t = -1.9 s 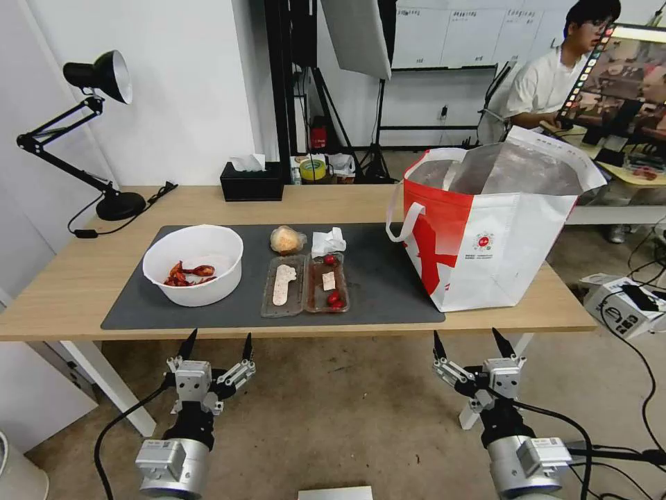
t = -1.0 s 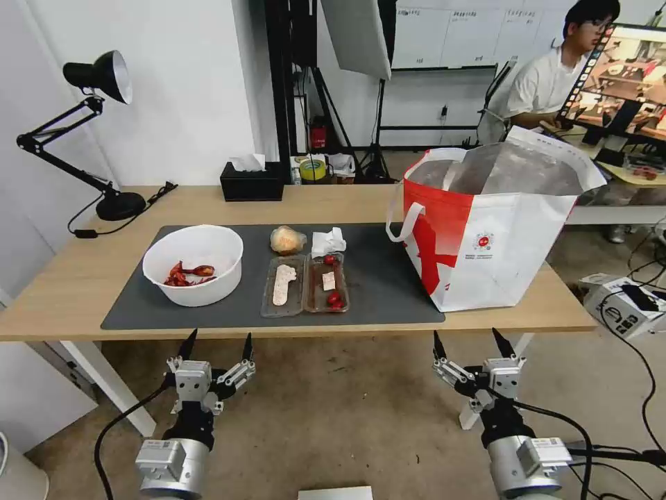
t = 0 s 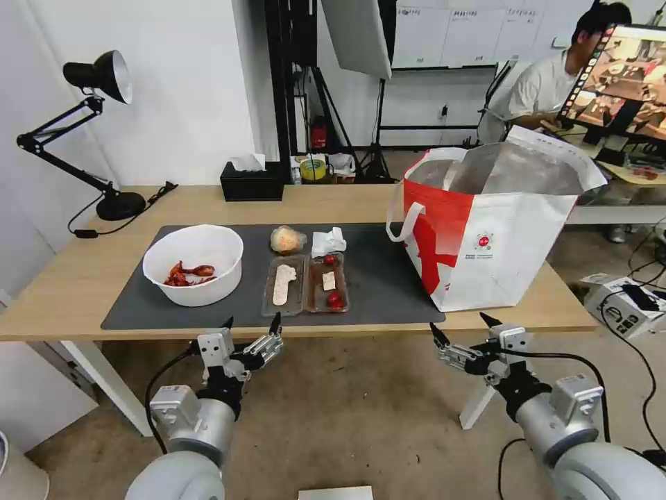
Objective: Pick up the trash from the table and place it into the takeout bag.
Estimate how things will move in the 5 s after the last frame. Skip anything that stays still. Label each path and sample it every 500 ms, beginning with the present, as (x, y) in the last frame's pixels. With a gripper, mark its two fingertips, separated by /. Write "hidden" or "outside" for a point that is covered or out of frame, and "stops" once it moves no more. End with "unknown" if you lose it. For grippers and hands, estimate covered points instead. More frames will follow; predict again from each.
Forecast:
clear plastic clamshell food container: (305, 284) (305, 284) (305, 284) (305, 284) (305, 284) (305, 284) (305, 283) (307, 280) (314, 279) (322, 279) (326, 281)
robot's left gripper: (231, 321)/(280, 315) (243, 323)/(286, 310) (270, 322)/(299, 296) (286, 322)/(310, 291) (292, 320)/(316, 288) (293, 321)/(317, 289) (288, 316)/(312, 285) (285, 302)/(308, 270) (288, 286)/(311, 254) (307, 283)/(331, 253) (318, 253)/(349, 232)
robot's right gripper: (481, 317)/(432, 327) (473, 318)/(425, 328) (471, 320)/(423, 330) (473, 322)/(425, 332) (475, 322)/(427, 332) (477, 323)/(428, 333) (477, 323)/(429, 333) (476, 326)/(428, 336) (475, 326)/(427, 337) (480, 326)/(431, 337) (491, 328)/(440, 337)

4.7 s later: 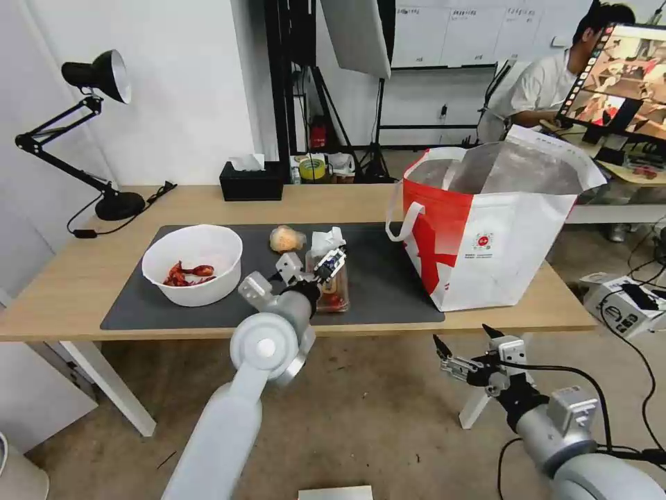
robot's left gripper: (320, 273)/(346, 245) (323, 241)/(357, 237) (342, 276)/(348, 282) (330, 286)/(330, 286) (328, 285)/(328, 285) (321, 289)/(321, 289) (317, 292)/(318, 292) (321, 289)/(321, 289) (322, 288)/(322, 288) stops
robot's right gripper: (485, 328)/(436, 338) (489, 326)/(439, 336) (473, 318)/(427, 326) (451, 306)/(409, 313) (416, 276)/(386, 265) (378, 272)/(350, 255) (353, 271)/(323, 257) (350, 283)/(319, 269) (342, 283)/(312, 269) (334, 285)/(307, 273) (332, 285)/(320, 281)

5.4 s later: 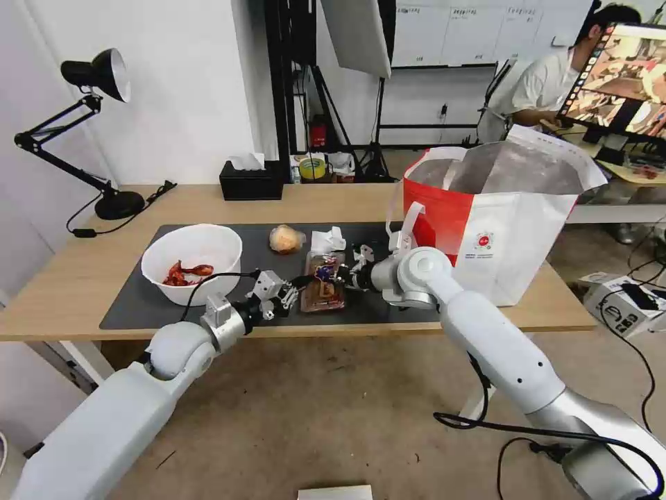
clear plastic clamshell food container: (324, 281) (355, 231) (387, 181) (439, 149) (505, 129) (484, 156) (462, 179) stops
robot's left gripper: (313, 277)/(313, 277) (279, 266)/(292, 274) (239, 279)/(275, 293) (228, 284)/(269, 300) (232, 283)/(272, 301) (232, 283)/(273, 301) (233, 282)/(275, 301) (227, 279)/(268, 297) (215, 281)/(256, 299) (202, 292)/(244, 307) (164, 314)/(209, 327)
robot's right gripper: (326, 283)/(326, 283) (333, 265)/(333, 265) (374, 185)/(374, 185) (488, 111)/(488, 111) (509, 130)/(509, 130) (499, 149)/(496, 147) (502, 164)/(479, 150) (500, 156)/(463, 139) (461, 191)/(417, 209) (452, 263)/(408, 280) (450, 296)/(405, 309)

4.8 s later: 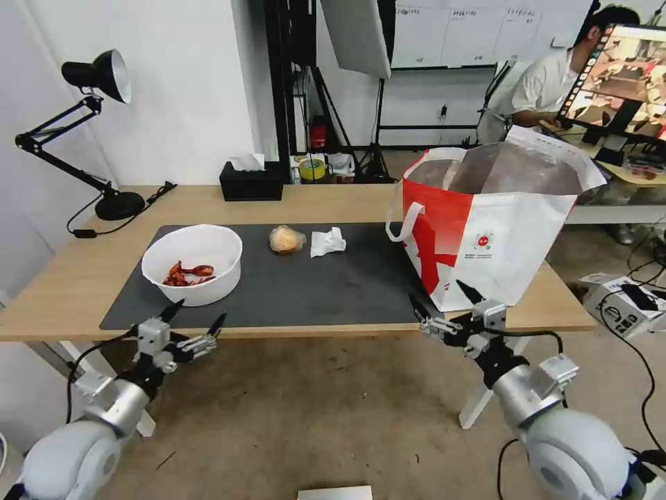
robot's left gripper: (179, 303)/(222, 317) (160, 324)/(205, 336) (163, 327)/(208, 339) (171, 320)/(215, 332) (173, 318)/(217, 329) (172, 319)/(216, 329) (167, 316)/(212, 326) (168, 317)/(213, 327) (173, 317)/(217, 326) stops
robot's right gripper: (456, 285)/(411, 299) (442, 311)/(399, 322) (441, 318)/(398, 328) (413, 291)/(373, 302) (375, 247)/(337, 257) (353, 230)/(316, 236) (354, 231)/(318, 233) (351, 229)/(316, 230) (351, 239)/(317, 241) (347, 242)/(327, 243) (334, 243)/(332, 243)

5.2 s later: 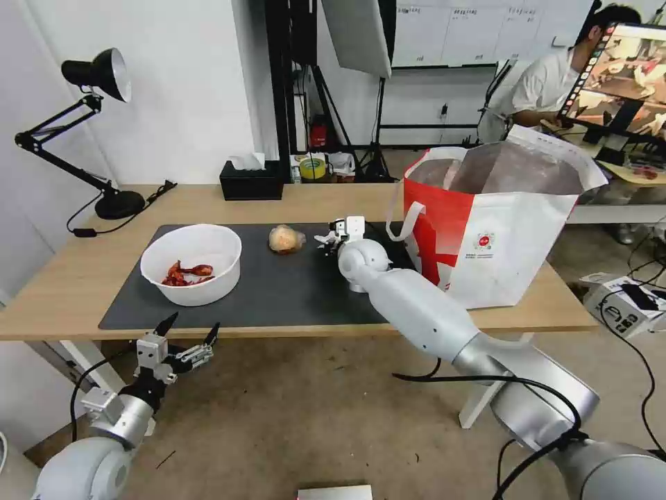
crumpled white tissue: (330, 240) (329, 227) (353, 178) (443, 135) (481, 130) (482, 140) (485, 153) (478, 166) (474, 168) (468, 162) hidden
robot's right gripper: (334, 242)/(334, 242) (331, 227)/(331, 227) (365, 179)/(365, 179) (463, 123)/(463, 123) (491, 137)/(490, 137) (498, 142)/(473, 139) (506, 151)/(459, 146) (488, 167)/(444, 157) (494, 173)/(450, 158) (486, 144)/(439, 151) (498, 147)/(450, 139)

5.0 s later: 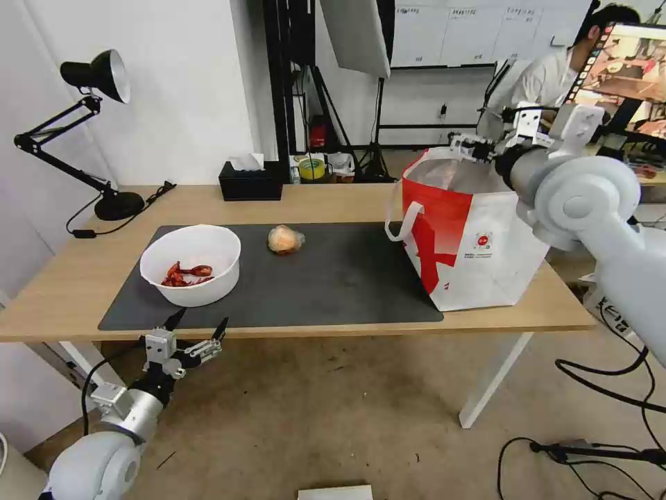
robot's left gripper: (183, 310)/(227, 319) (182, 309)/(226, 318) (184, 308)/(228, 317) (178, 312)/(222, 319) (175, 319)/(219, 326) (166, 330)/(211, 337) (166, 333)/(211, 339) (168, 332)/(213, 338) (164, 333)/(209, 339) stops
robot's right gripper: (498, 147)/(450, 139) (481, 131)/(433, 136) (443, 168)/(401, 180) (431, 220)/(388, 236) (435, 273)/(391, 284) (430, 310)/(387, 320) (427, 317)/(384, 327) (404, 298)/(364, 310) (350, 237)/(312, 248) (314, 221)/(278, 228) (298, 221)/(264, 228)

